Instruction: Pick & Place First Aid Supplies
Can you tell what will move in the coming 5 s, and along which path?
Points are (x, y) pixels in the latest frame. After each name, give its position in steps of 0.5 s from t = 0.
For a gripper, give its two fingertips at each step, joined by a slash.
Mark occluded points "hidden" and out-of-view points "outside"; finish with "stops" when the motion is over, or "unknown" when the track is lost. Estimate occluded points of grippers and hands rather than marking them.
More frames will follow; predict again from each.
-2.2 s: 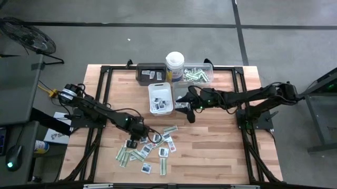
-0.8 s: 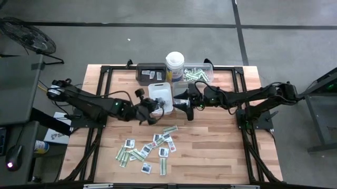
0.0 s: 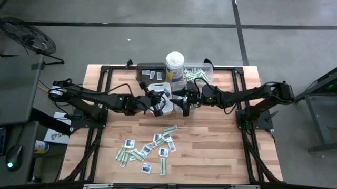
small square sachet: (166, 92) (167, 92) (166, 93) (170, 94) (183, 97) (183, 100) stops
robot's left gripper: (164, 91)/(164, 91) (164, 92)/(164, 92) (163, 93)/(163, 93) (156, 91)/(158, 95) (148, 101)/(148, 106) (149, 106)/(149, 111) (159, 119)/(157, 123) (166, 127)/(162, 128) (169, 130)/(165, 131) stops
robot's right gripper: (170, 100)/(171, 93) (165, 98)/(167, 93) (166, 95)/(166, 95) (169, 95)/(169, 95) (185, 99)/(185, 99) (185, 101)/(185, 100) (185, 102)/(187, 98) (193, 99)/(196, 95) (202, 96)/(204, 91) stops

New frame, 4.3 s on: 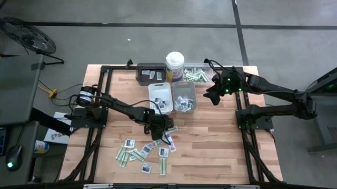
green wrapped bandage: (170, 129) (171, 129) (172, 129) (172, 129) hidden hidden hidden (169, 121) stops
robot's left gripper: (168, 131)/(164, 131) (167, 132)/(164, 132) (166, 132)/(162, 133) (165, 131)/(161, 133) (161, 133)/(161, 133) (162, 127)/(162, 127) (163, 126)/(163, 126) (163, 126)/(159, 127) (165, 122)/(160, 125) (163, 124)/(157, 127) (158, 128)/(155, 130)

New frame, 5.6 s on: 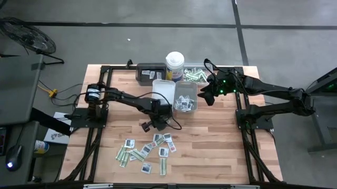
green wrapped bandage: (170, 119) (173, 113) (174, 112) (182, 106) (189, 96) (193, 91) (194, 89) (197, 85) (202, 79) (201, 74) (198, 74)
robot's left gripper: (157, 128)/(157, 128) (163, 124)/(163, 124) (164, 123)/(164, 123) (173, 115)/(173, 115) (184, 97)/(184, 97) (192, 92)/(192, 92) (191, 91)/(191, 91) (192, 87)/(190, 89) (177, 80)/(174, 86) (165, 81)/(164, 84) (154, 86)/(154, 89)
robot's right gripper: (197, 95)/(200, 91) (197, 95)/(200, 91) (197, 95)/(200, 91) (198, 94)/(200, 89) (195, 98)/(196, 91) (194, 93)/(195, 86) (195, 89)/(195, 88) (195, 90)/(195, 89) (203, 85)/(203, 85) (204, 79)/(204, 79) (204, 71)/(204, 71)

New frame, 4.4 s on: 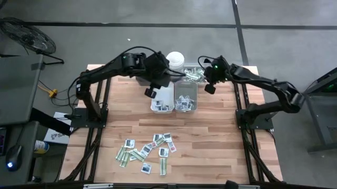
green wrapped bandage: (202, 74) (199, 74) (196, 74) stops
robot's left gripper: (168, 81)/(166, 84) (156, 84)/(156, 87) (148, 91)/(148, 94) (148, 97)/(148, 100) (147, 107)/(147, 110) (144, 116)/(143, 118) (131, 133)/(128, 138) (127, 138)/(123, 143) (128, 138)/(126, 143) (129, 138)/(127, 144) (129, 134)/(128, 140)
robot's right gripper: (204, 79)/(204, 79) (203, 72)/(203, 72) (206, 72)/(206, 72) (203, 73)/(203, 71) (202, 78)/(203, 71) (198, 87)/(201, 79) (192, 101)/(195, 93) (192, 103)/(195, 95) (192, 104)/(195, 96) (192, 105)/(194, 98) (191, 108)/(194, 101)

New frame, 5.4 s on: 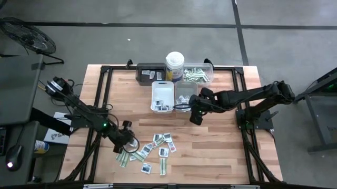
small square sachet: (133, 143) (135, 143) (153, 133) (159, 119) (165, 106) (167, 101) (167, 100) (167, 98) (167, 95) (166, 92) (172, 93)
robot's left gripper: (129, 138)/(129, 139) (133, 140)/(133, 140) (151, 130)/(151, 130) (163, 101)/(163, 101) (164, 99)/(164, 99) (164, 99)/(164, 99) (164, 99)/(164, 99) (164, 99)/(164, 99) (164, 94)/(164, 94) (162, 89)/(162, 89) (171, 92)/(171, 92)
robot's right gripper: (191, 110)/(194, 102) (186, 117)/(189, 109) (175, 118)/(177, 110) (168, 113)/(170, 104) (167, 106)/(169, 99) (169, 104)/(169, 102) (168, 104)/(168, 103) (168, 103)/(168, 102) (170, 98)/(173, 92) (181, 90)/(185, 85) (182, 88)/(186, 83)

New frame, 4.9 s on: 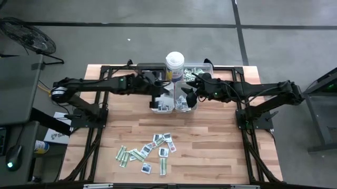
small square sachet: (171, 92) (178, 96) (178, 96) (178, 95) (180, 97) (182, 99) (181, 101) stops
robot's left gripper: (167, 90)/(167, 90) (176, 95)/(176, 95) (176, 94)/(176, 94) (176, 93)/(176, 93) (175, 93)/(175, 95) (158, 85)/(157, 91) (145, 104)/(144, 109) (143, 122)/(142, 127) (129, 135)/(126, 140) (124, 142)/(120, 147) (126, 145)/(123, 149)
robot's right gripper: (182, 88)/(186, 83) (187, 91)/(192, 87) (180, 99)/(185, 95) (178, 98)/(181, 95) (183, 97)/(183, 97) (190, 95)/(190, 95) (186, 97)/(186, 97) (185, 99)/(186, 97) (186, 103)/(189, 99) (188, 109)/(190, 103) (188, 111)/(190, 105)

